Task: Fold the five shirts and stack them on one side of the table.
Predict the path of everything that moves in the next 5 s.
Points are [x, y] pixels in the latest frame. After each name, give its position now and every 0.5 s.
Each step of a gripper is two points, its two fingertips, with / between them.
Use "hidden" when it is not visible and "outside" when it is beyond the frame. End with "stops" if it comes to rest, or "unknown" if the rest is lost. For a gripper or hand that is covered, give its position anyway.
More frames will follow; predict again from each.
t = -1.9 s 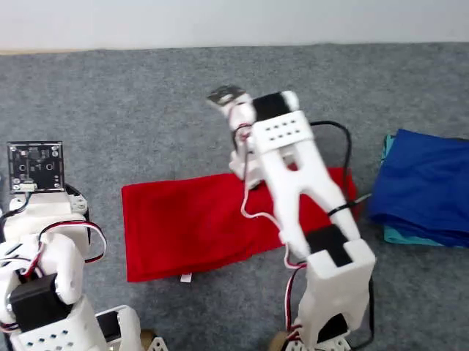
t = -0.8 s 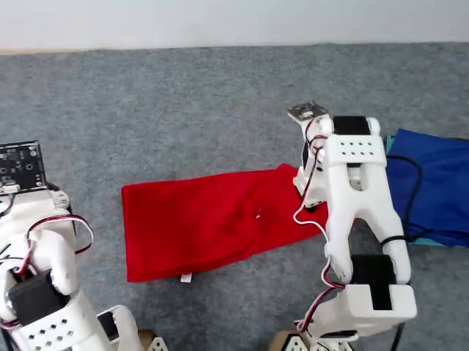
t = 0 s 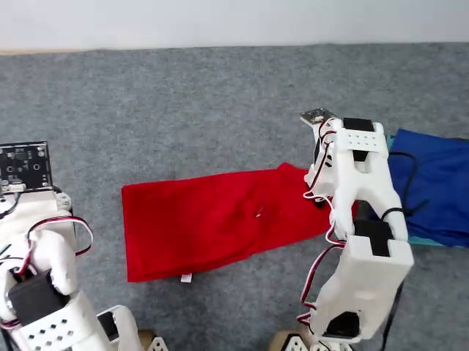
right gripper: [318, 207]/[325, 205] [316, 209]/[323, 208] [318, 214]/[325, 214] [335, 228]/[342, 228] [349, 226]/[356, 227] [326, 213]/[334, 212] [297, 213]/[305, 211] [280, 222]/[288, 220] [263, 231]/[270, 229] [256, 238]/[263, 235] [252, 244]/[259, 241]

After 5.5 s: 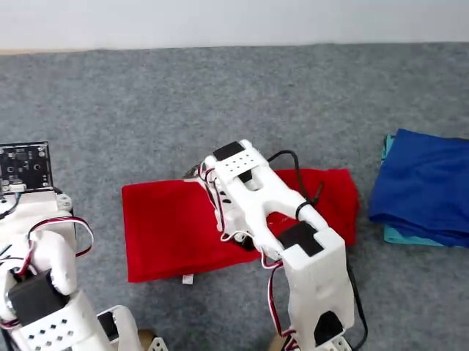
red shirt: [239, 221] [239, 221] [239, 221] [239, 221] [239, 220] [239, 219] [232, 218] [199, 221] [203, 219] [230, 214] [244, 213]
left gripper: [53, 219]/[67, 218] [53, 219]/[67, 218] [86, 228]/[107, 230] [106, 231]/[130, 236] [117, 236]/[136, 241] [127, 233]/[138, 236] [123, 228]/[129, 229] [81, 229]/[87, 229] [106, 205]/[113, 206] [190, 176]/[197, 178] [263, 189]/[271, 193]
right gripper: [248, 250]/[254, 246] [242, 226]/[249, 222] [314, 209]/[322, 206] [385, 231]/[394, 233] [395, 241]/[404, 242] [397, 243]/[406, 244] [399, 244]/[407, 246] [399, 244]/[407, 246] [397, 248]/[406, 249] [405, 275]/[413, 276] [420, 304]/[429, 305]

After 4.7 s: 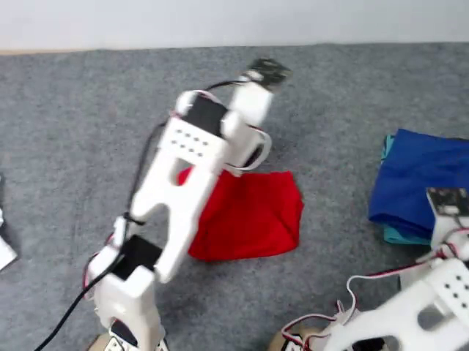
red shirt: [242, 213] [245, 214] [244, 214] [244, 214] [244, 214] [244, 214] [244, 214] [245, 216] [248, 219] stops
left gripper: [229, 169]/[235, 172] [286, 203]/[295, 207] [276, 186]/[292, 195] [245, 171]/[260, 178] [248, 179]/[260, 186] [261, 191]/[268, 193] [279, 216]/[287, 221] [294, 257]/[300, 262] [304, 268]/[312, 274] [288, 236]/[299, 243] [256, 183]/[271, 189]
right gripper: [410, 291]/[419, 292] [427, 312]/[435, 314] [427, 312]/[435, 314] [422, 310]/[430, 311] [419, 306]/[428, 307] [418, 306]/[426, 307] stops

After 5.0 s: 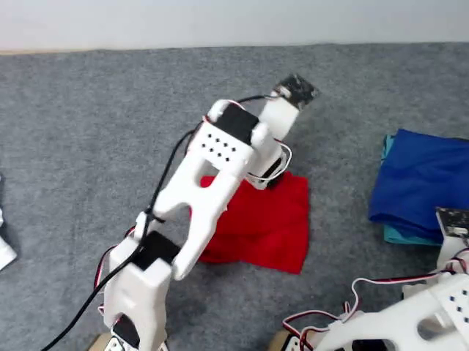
left gripper: [256, 183]/[271, 189] [259, 188]/[272, 195] [262, 191]/[273, 197] [262, 189]/[267, 191] [275, 192]/[281, 194] [294, 226]/[304, 233] [297, 262]/[306, 269] [296, 264]/[306, 271] [283, 222]/[293, 229] [195, 171]/[207, 175] [156, 183]/[168, 186]
right gripper: [415, 306]/[424, 308] [415, 306]/[424, 308] [415, 306]/[424, 308] [415, 306]/[424, 308] [415, 306]/[424, 308] [408, 309]/[417, 311] [408, 309]/[417, 311] [407, 309]/[416, 310] [405, 308]/[414, 309] [353, 271]/[362, 271] [266, 251]/[274, 246]

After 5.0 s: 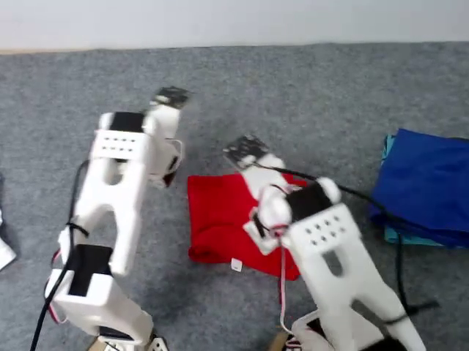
left gripper: [156, 183]/[168, 186] [97, 188]/[110, 187] [58, 188]/[72, 185] [42, 183]/[56, 179] [42, 183]/[56, 179] [43, 186]/[57, 182] [46, 190]/[60, 187] [52, 194]/[67, 192] [60, 207]/[75, 205] [63, 215]/[79, 214] [65, 217]/[81, 216]
right gripper: [266, 251]/[274, 246] [222, 247]/[230, 241] [200, 260]/[207, 255] [196, 258]/[202, 253] [197, 227]/[204, 222] [194, 213]/[202, 208] [186, 186]/[194, 182] [238, 179]/[250, 175] [288, 190]/[306, 187] [292, 195]/[307, 193] [290, 188]/[300, 186]

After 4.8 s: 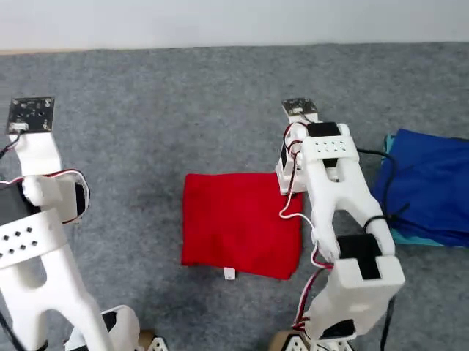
red shirt: [243, 223] [243, 216] [245, 213] [245, 213] [244, 212] [243, 212] [244, 208] [257, 185] [256, 166] [252, 162] [247, 159]
right gripper: [291, 196]/[302, 194] [289, 177]/[298, 175] [289, 175]/[299, 173] [287, 184]/[301, 181] [280, 200]/[296, 196] [275, 208]/[289, 205] [278, 201]/[287, 199] [291, 171]/[298, 167] [281, 147]/[288, 142] [271, 137]/[283, 134] [262, 128]/[277, 126]

